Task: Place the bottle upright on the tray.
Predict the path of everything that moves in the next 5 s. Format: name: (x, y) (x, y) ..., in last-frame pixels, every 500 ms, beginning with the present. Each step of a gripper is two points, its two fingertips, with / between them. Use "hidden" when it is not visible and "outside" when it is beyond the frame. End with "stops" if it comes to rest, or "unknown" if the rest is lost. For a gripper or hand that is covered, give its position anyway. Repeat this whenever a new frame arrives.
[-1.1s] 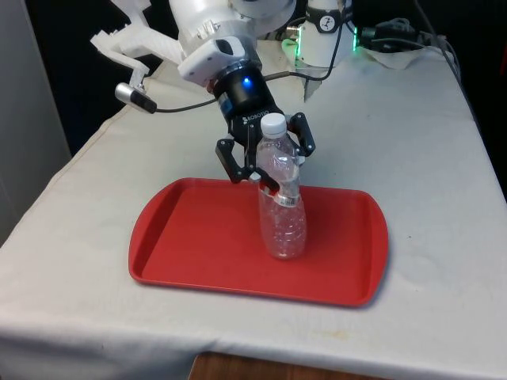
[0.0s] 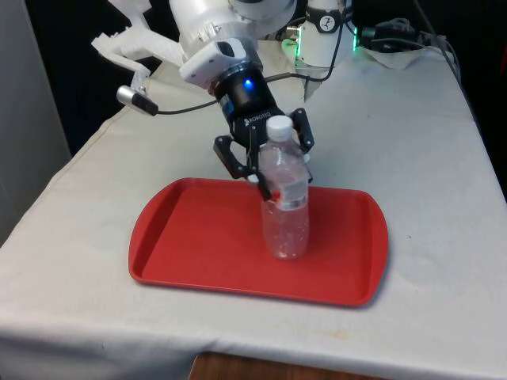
black two-finger gripper: (268, 199)/(311, 180) (255, 197)/(316, 172) (257, 197)/(316, 172) (252, 195)/(312, 171) (243, 186)/(304, 162) (241, 167)/(302, 144) (240, 148)/(300, 127) (242, 129)/(301, 108) (250, 116)/(306, 98) (260, 108)/(313, 91) (269, 96)/(320, 81)

